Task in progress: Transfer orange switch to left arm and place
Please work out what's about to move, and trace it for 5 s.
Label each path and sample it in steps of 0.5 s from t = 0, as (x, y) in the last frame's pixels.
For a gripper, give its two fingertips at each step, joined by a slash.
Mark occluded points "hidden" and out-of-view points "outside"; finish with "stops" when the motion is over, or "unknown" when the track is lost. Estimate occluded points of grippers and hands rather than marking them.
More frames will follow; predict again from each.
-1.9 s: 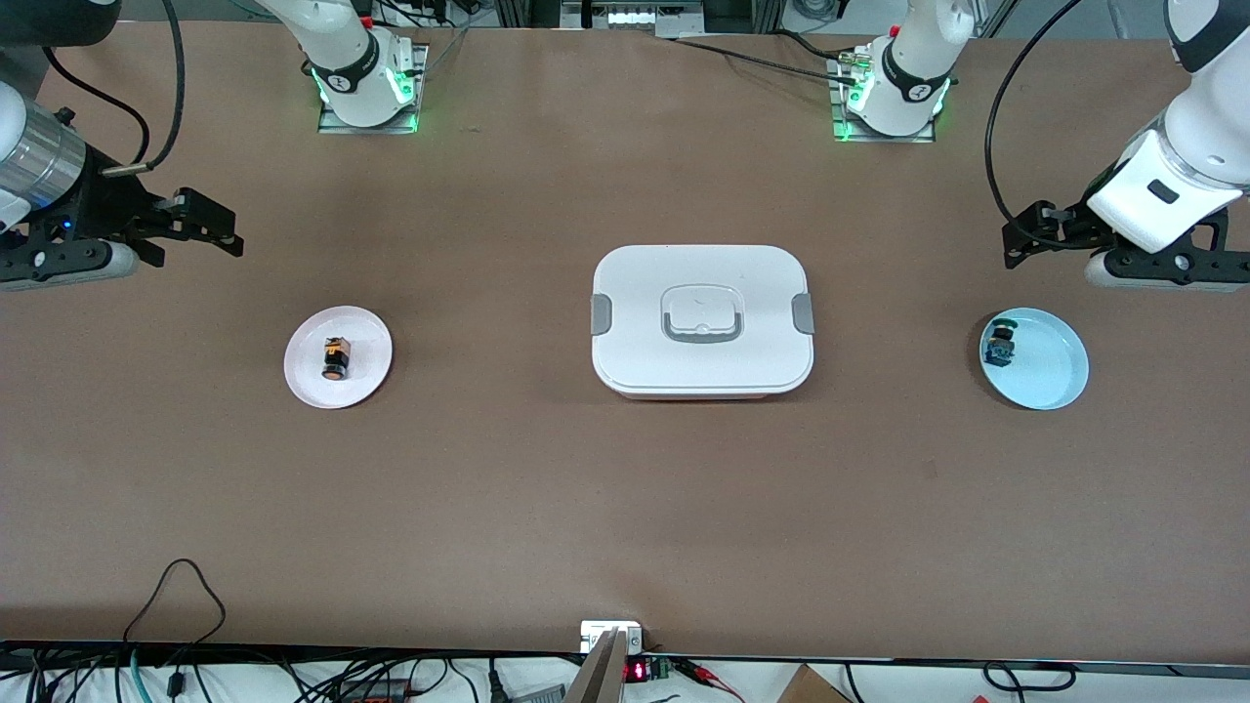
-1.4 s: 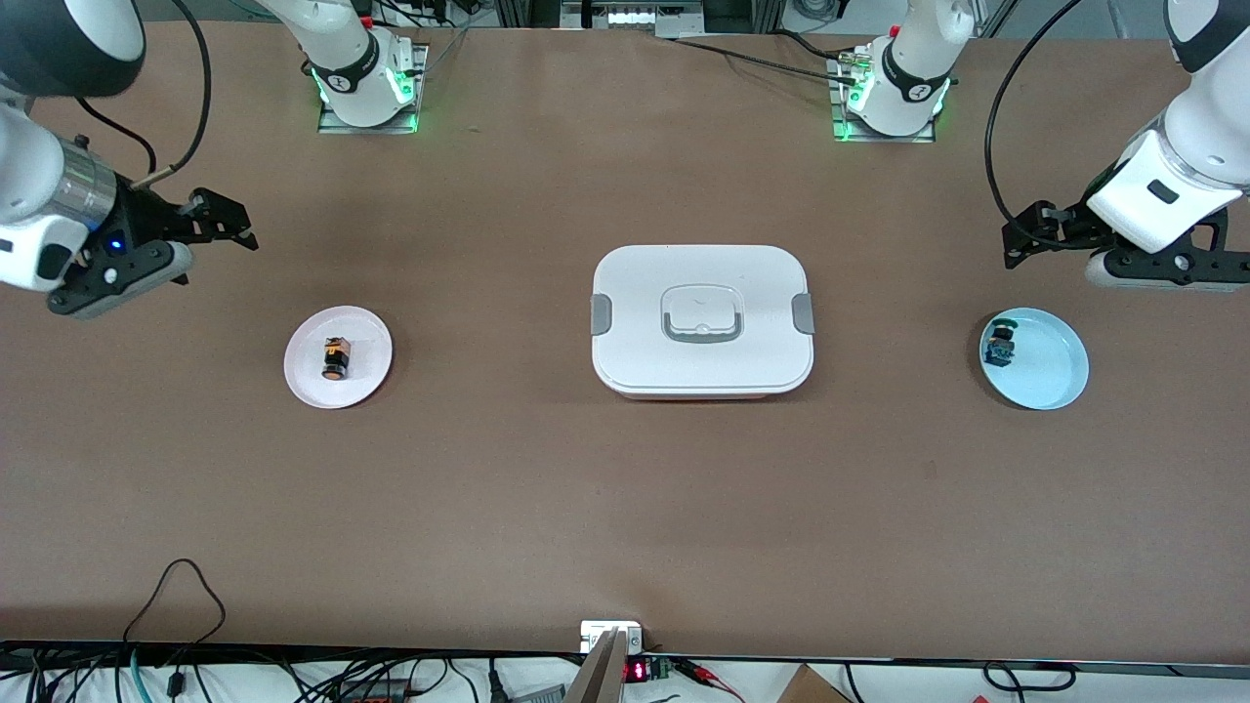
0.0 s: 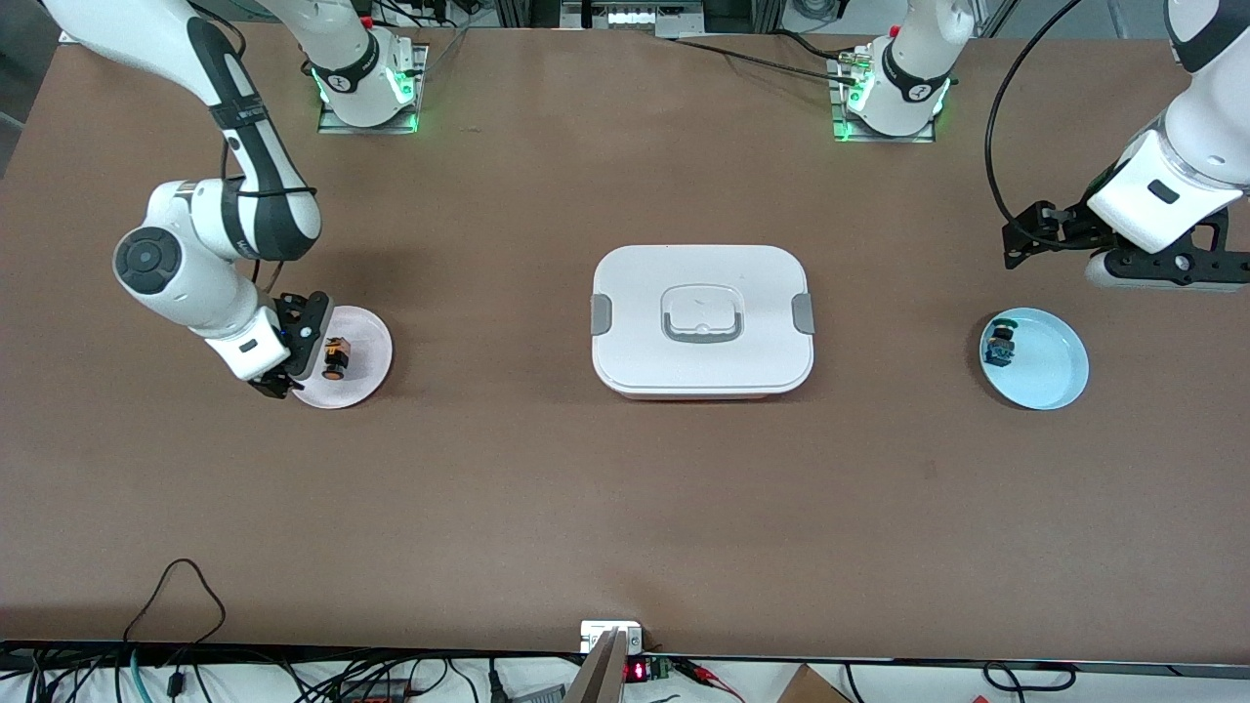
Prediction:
orange and black switch: (336, 357) (336, 357) (336, 357) (336, 357) (336, 357) (336, 357) (336, 357) (336, 357) (336, 357) (342, 357) (382, 352)
robot's right gripper: (296, 385)/(314, 335) (323, 385)/(335, 337) (313, 381)/(324, 334) (314, 379)/(325, 332) (321, 382)/(331, 336) (322, 384)/(333, 337) (325, 384)/(336, 339) (329, 384)/(339, 341) (333, 382)/(341, 348) (346, 382)/(352, 347) (376, 375)/(380, 336)

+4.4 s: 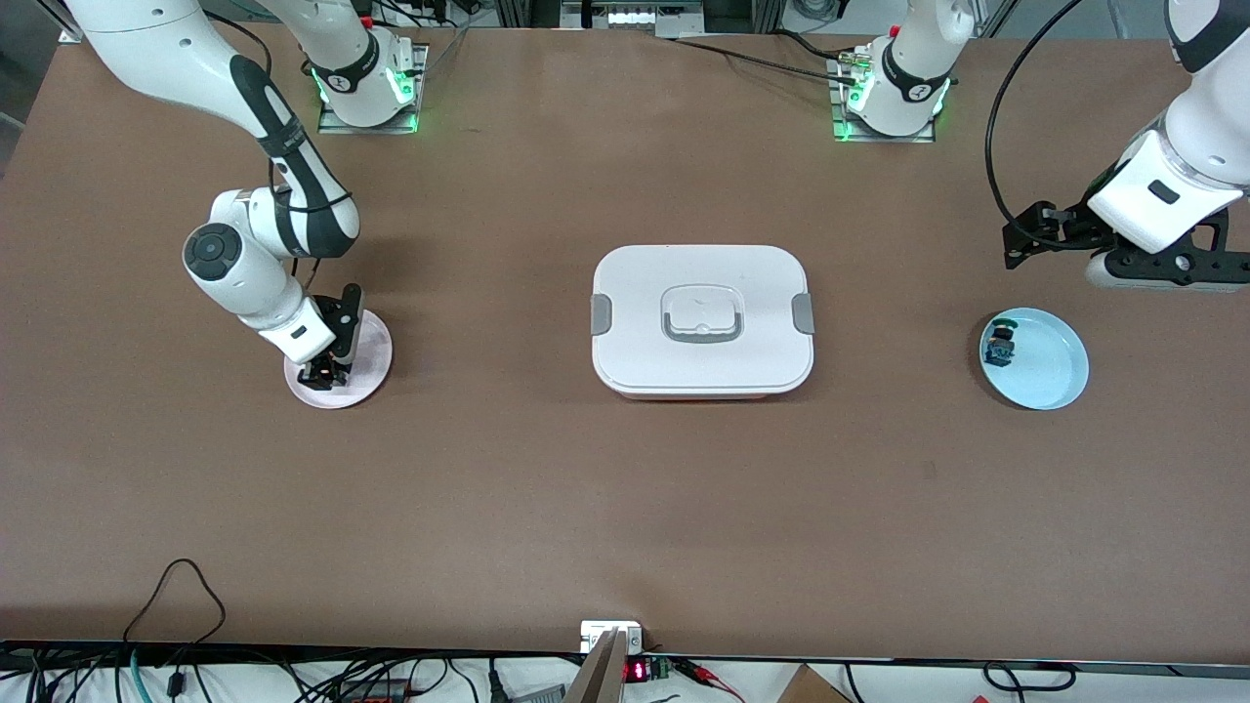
orange and black switch: (336, 357) (362, 357) (439, 338) (522, 316) (601, 284) (662, 255) (683, 244) (696, 241) stops
robot's left gripper: (1011, 262)/(1089, 265) (1011, 262)/(1089, 265) (1009, 261)/(1087, 265) (957, 241)/(1025, 251) (871, 186)/(918, 207) (801, 188)/(817, 219) (727, 193)/(730, 227) (718, 215)/(722, 249) (709, 228)/(713, 251) (704, 231)/(707, 243) (703, 231)/(705, 242)
robot's right gripper: (337, 382)/(344, 348) (363, 378)/(366, 341) (434, 363)/(441, 321) (515, 344)/(523, 299) (592, 317)/(601, 266) (672, 274)/(681, 219) (689, 265)/(698, 209) (697, 272)/(706, 217) (700, 271)/(709, 216) (700, 272)/(709, 216) (687, 286)/(700, 212)

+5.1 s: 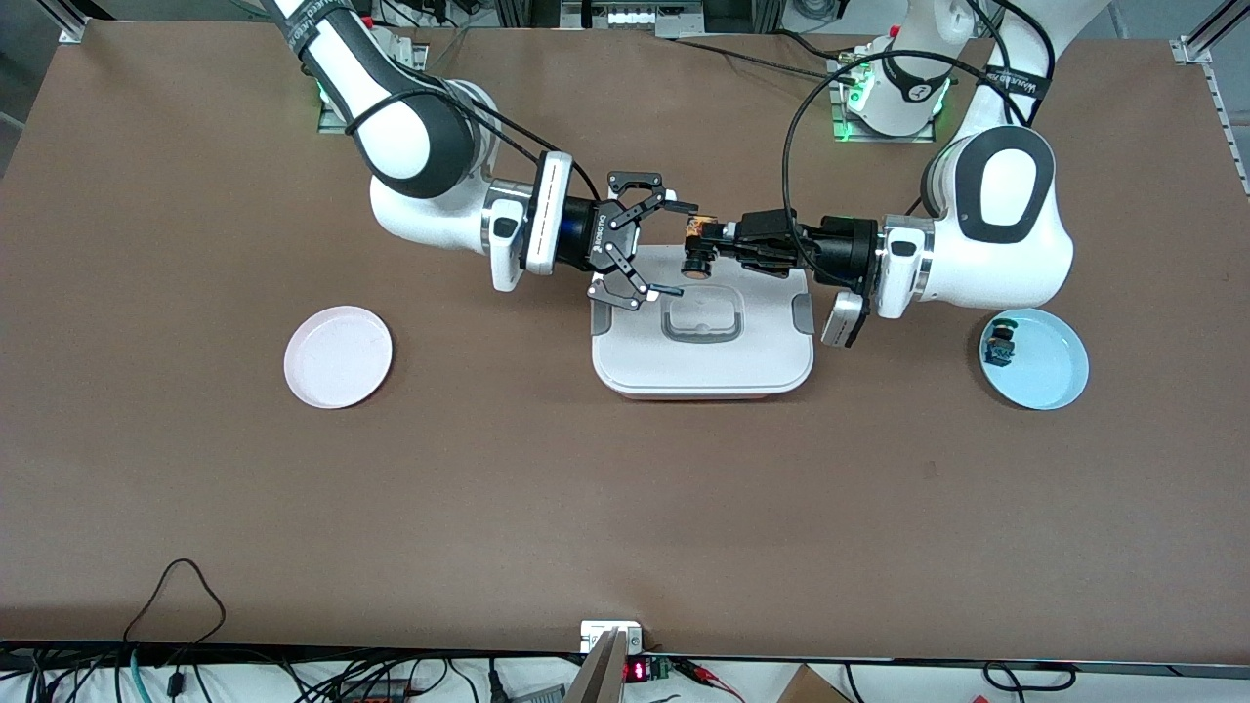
orange and black switch: (699, 246) (727, 252) (806, 258) (931, 280) (1025, 311) (1051, 329) (1065, 345) (1074, 357) (1061, 357) (1049, 357) (1047, 357)
robot's left gripper: (704, 233)/(706, 244) (716, 237)/(720, 250) (808, 243)/(817, 258) (935, 262)/(950, 279) (1044, 288)/(1055, 311) (1112, 336)/(1114, 359) (1100, 360)/(1099, 380) (1086, 344)/(1085, 363) (1064, 348)/(1063, 366) (1059, 350)/(1059, 368) (1061, 337)/(1061, 376)
robot's right gripper: (683, 289)/(697, 213) (619, 308)/(625, 228) (493, 303)/(492, 219) (336, 269)/(341, 188) (212, 243)/(249, 176) (159, 235)/(221, 187) (123, 234)/(198, 211) (148, 275)/(220, 263) stops

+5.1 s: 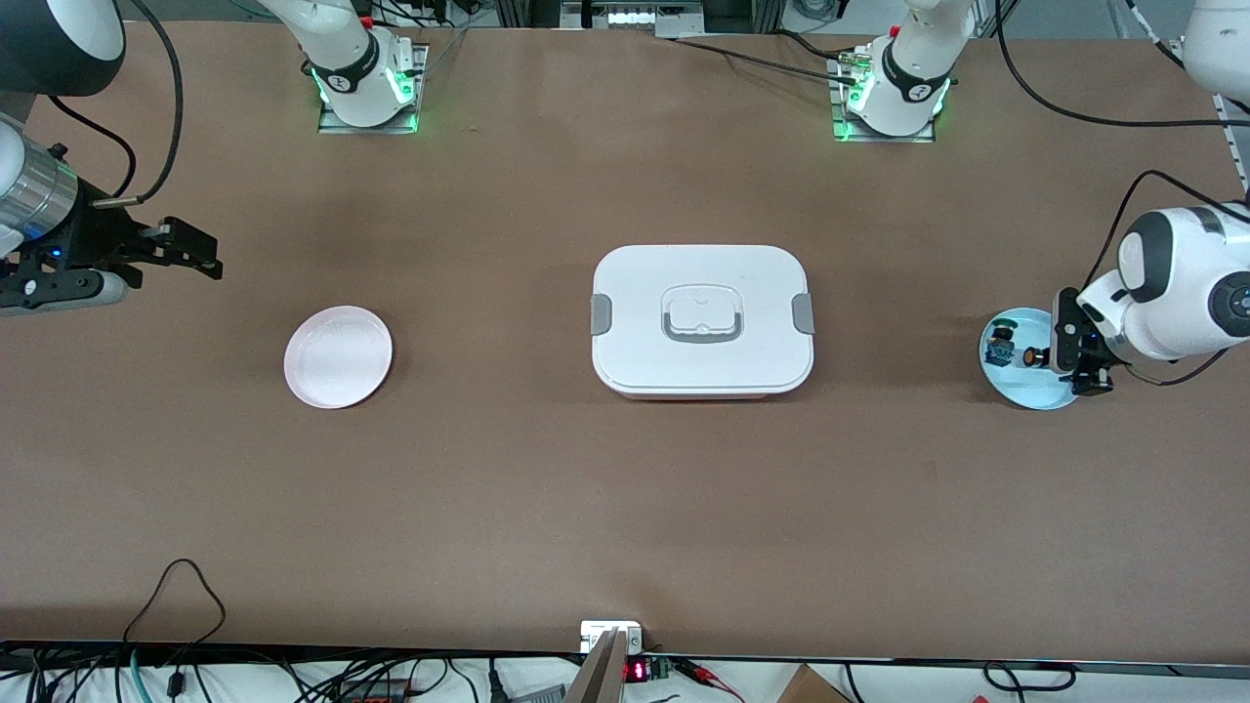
robot's left gripper: (1067, 329)/(1066, 377) (1100, 297)/(1106, 358) (1069, 263)/(1103, 327) (1027, 240)/(1089, 285) (1018, 245)/(1088, 281) (1036, 280)/(1110, 292) (1025, 260)/(1099, 266) stops

